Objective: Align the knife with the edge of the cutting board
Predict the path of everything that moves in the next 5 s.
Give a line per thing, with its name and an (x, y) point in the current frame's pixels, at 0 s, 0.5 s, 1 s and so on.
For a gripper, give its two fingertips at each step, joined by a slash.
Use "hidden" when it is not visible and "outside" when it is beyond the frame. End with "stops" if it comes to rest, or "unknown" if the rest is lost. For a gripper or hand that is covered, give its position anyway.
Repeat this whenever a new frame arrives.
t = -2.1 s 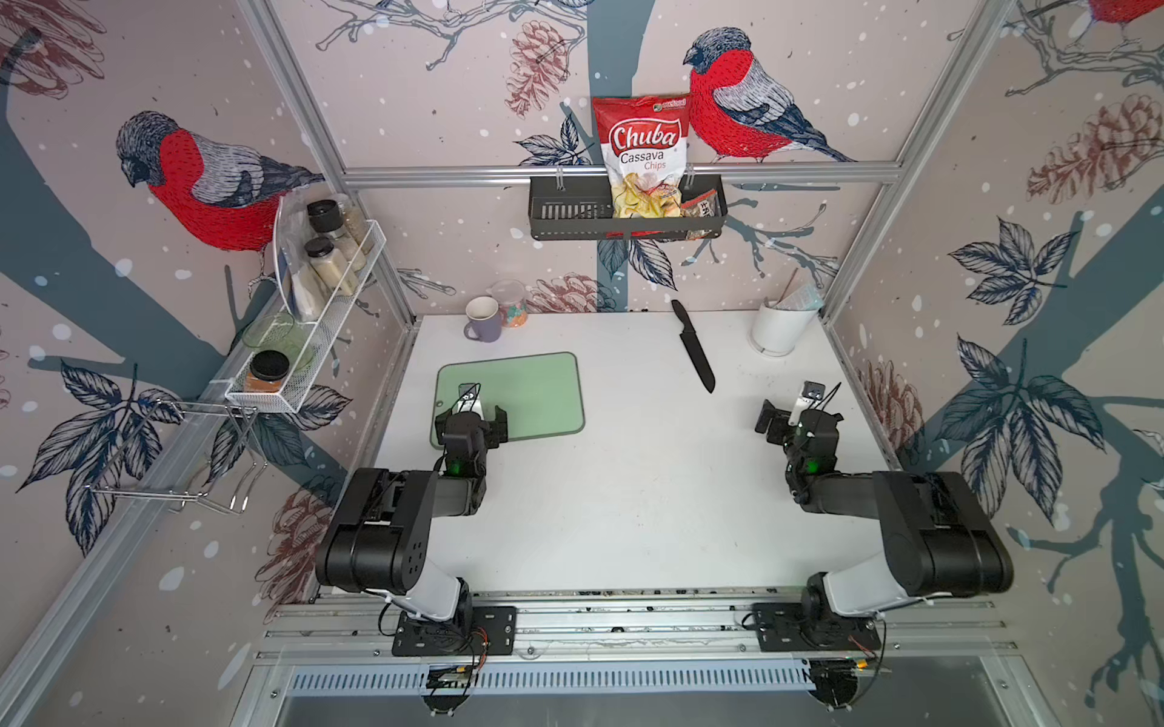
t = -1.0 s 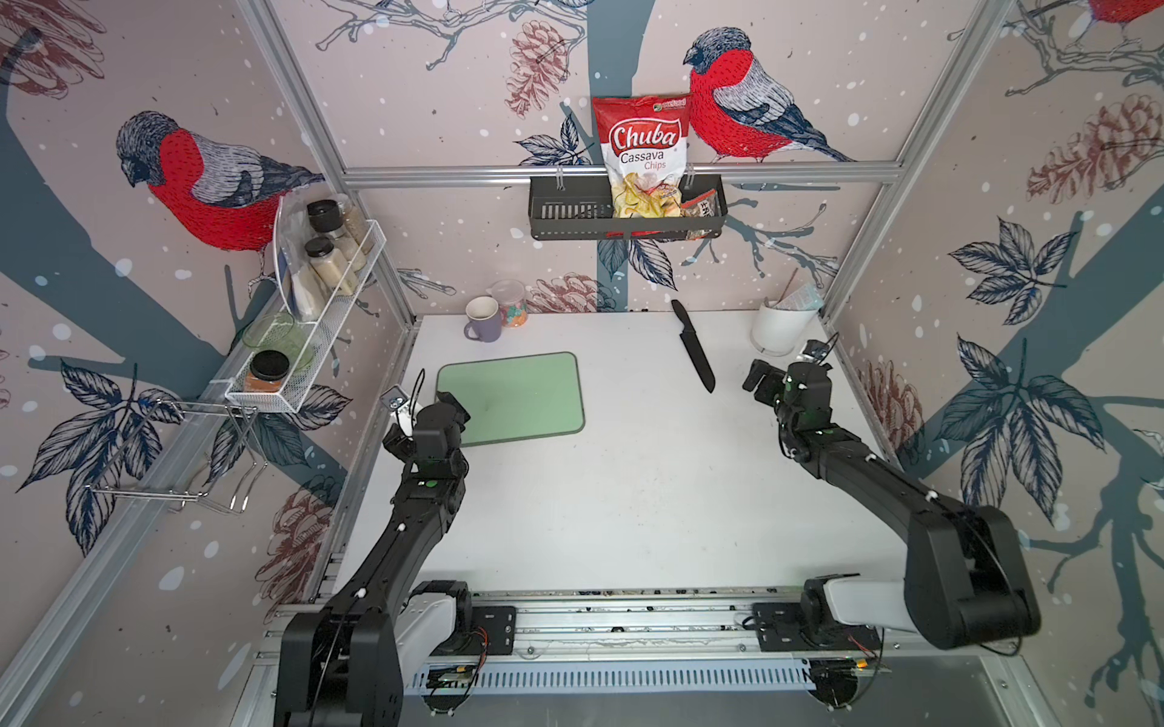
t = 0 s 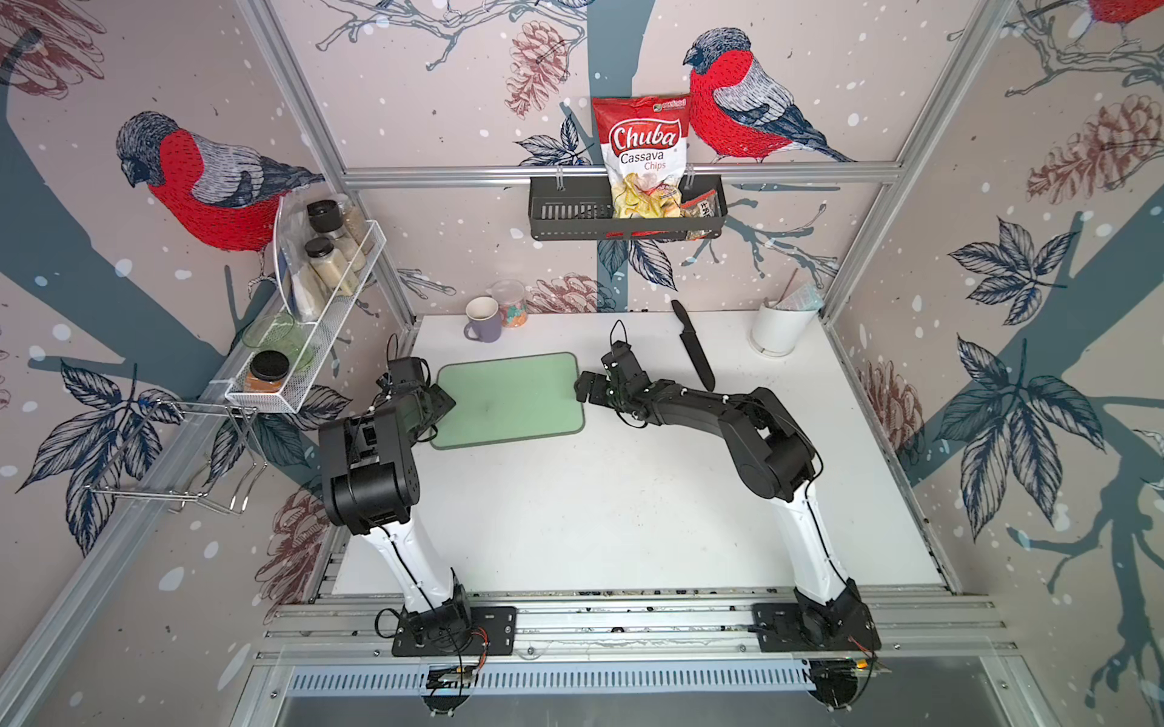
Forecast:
green cutting board: (507, 398) (526, 396) (563, 404) (591, 418) (598, 427) stops
robot's left gripper: (414, 431)/(443, 404) (455, 399)/(473, 378) (507, 411)/(531, 394) (508, 427)/(536, 413) (521, 435)/(550, 424) (523, 430)/(559, 418) (499, 434)/(539, 421) (487, 455)/(528, 440) (480, 471)/(522, 456) stops
robot's right gripper: (576, 387)/(609, 395) (568, 390)/(599, 397) (628, 391)/(655, 407) (628, 417)/(659, 430) (643, 421)/(674, 436) (650, 419)/(683, 437) (677, 402)/(714, 421) (690, 354)/(726, 366) (687, 335)/(716, 347) (669, 320)/(694, 334) (686, 335)/(710, 344)

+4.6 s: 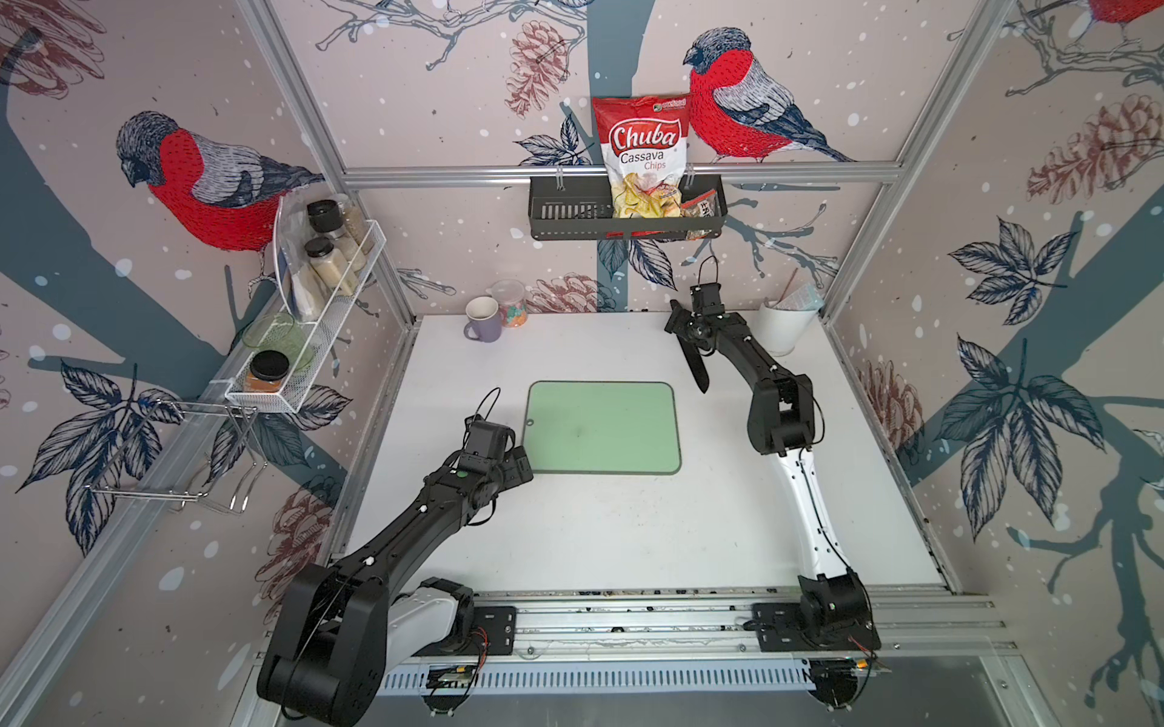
black kitchen knife: (691, 351) (691, 352) (691, 354) (704, 402) (716, 446) (718, 456) (718, 456) (719, 456) (720, 455) (725, 449) (742, 421)
robot's right gripper: (668, 321)/(694, 334) (690, 339)/(713, 348) (682, 358)/(695, 361) (696, 404)/(704, 407) (699, 442)/(730, 451) (708, 440)/(731, 414) (745, 456)/(748, 419) (750, 437)/(738, 399) (754, 446)/(737, 417) (760, 445)/(756, 436) (778, 441)/(780, 431)

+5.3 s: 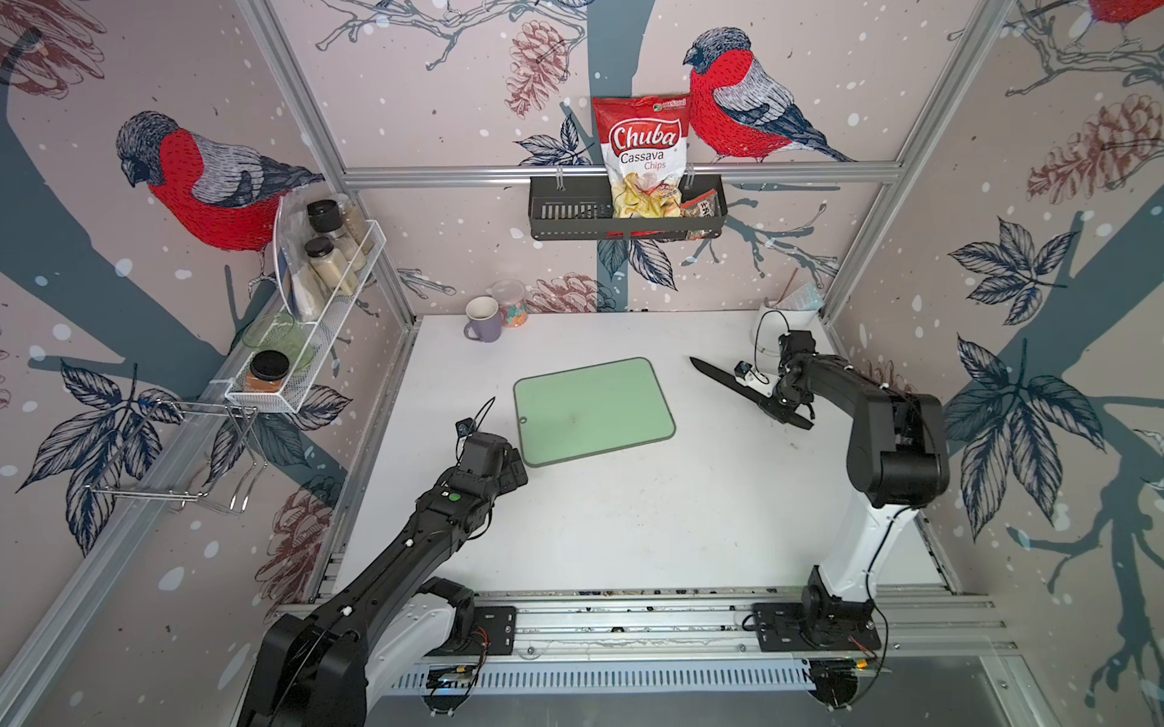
black kitchen knife: (749, 393) (784, 367) (778, 379) (744, 399) (712, 413) (711, 413) (703, 404) (692, 397) (677, 403) (673, 426) (674, 434)
white utensil holder: (784, 324) (815, 307) (834, 307) stops
robot's left gripper: (472, 474)/(514, 459) (473, 473)/(516, 458) (474, 473)/(517, 459) (473, 472)/(516, 458) (473, 472)/(517, 458) (474, 472)/(517, 458) (479, 461)/(521, 447) (481, 461)/(521, 445) (496, 451)/(532, 435) (498, 443)/(532, 427) (507, 420)/(539, 406)
robot's right gripper: (768, 411)/(773, 405) (786, 383)/(791, 382) (782, 399)/(788, 400) (747, 418)/(752, 418) (701, 433)/(718, 435) (702, 430)/(718, 434) (702, 424)/(707, 425) (688, 416)/(693, 418) (675, 422)/(680, 423) (675, 443)/(681, 444) (674, 453)/(679, 453)

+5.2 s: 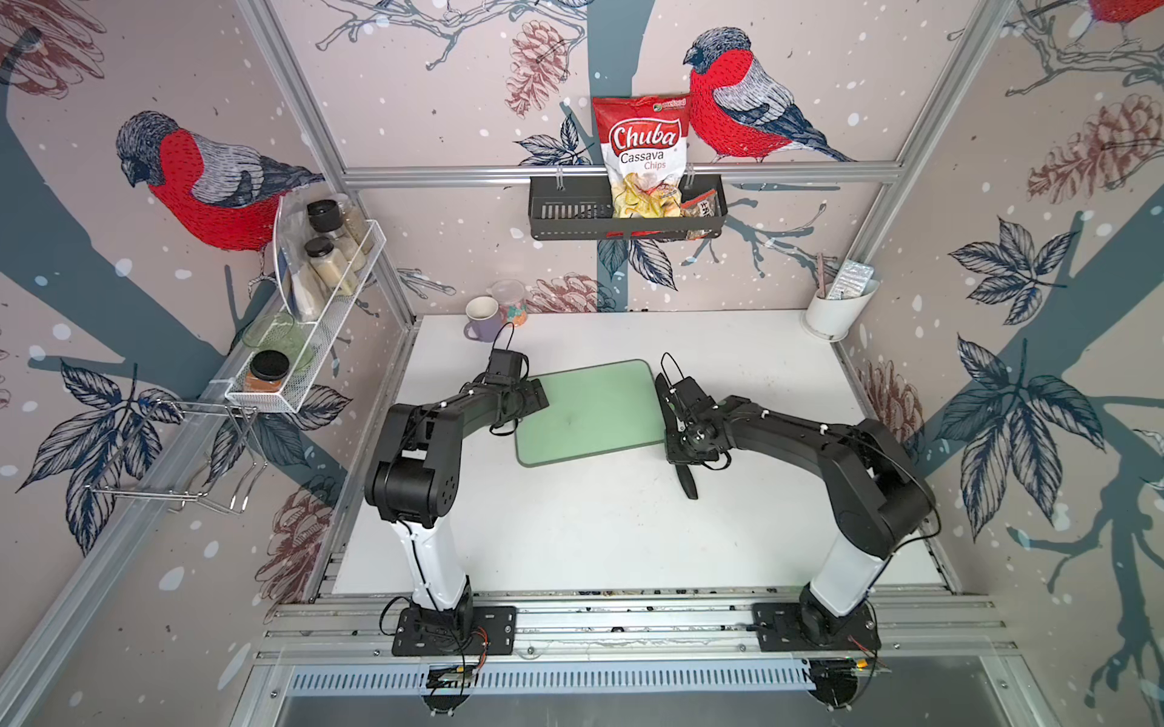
robot's left gripper: (509, 411)/(542, 397) (518, 393)/(550, 381) (521, 389)/(552, 378) (524, 383)/(555, 373) (525, 381)/(557, 371) (524, 381)/(557, 371) (524, 381)/(557, 372) (524, 381)/(557, 372) (524, 381)/(557, 372) (524, 381)/(557, 372) (508, 397)/(544, 386)
robot's right gripper: (674, 454)/(679, 454) (668, 454)/(674, 455) (662, 450)/(668, 450) (660, 447)/(666, 447) (661, 444)/(666, 445) (660, 446)/(665, 447) (660, 453)/(666, 453) (659, 451)/(667, 453) (658, 453)/(675, 455) (657, 427)/(689, 431) (761, 399)/(804, 423)

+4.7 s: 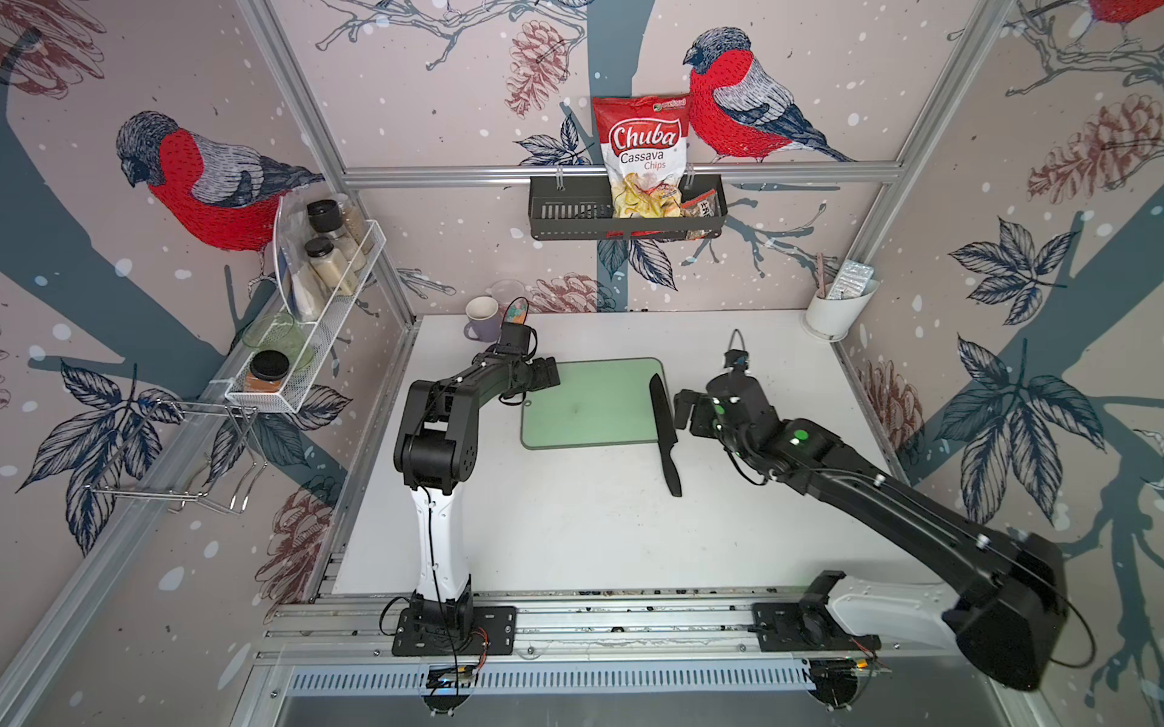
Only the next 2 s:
robot's left gripper: (522, 385)/(556, 376) (488, 411)/(527, 399) (440, 434)/(486, 424) (447, 425)/(490, 420) (439, 415)/(483, 407)
robot's right gripper: (678, 397)/(725, 405) (767, 406)/(811, 429) (771, 425)/(819, 438) (781, 394)/(827, 408) (771, 401)/(816, 412)

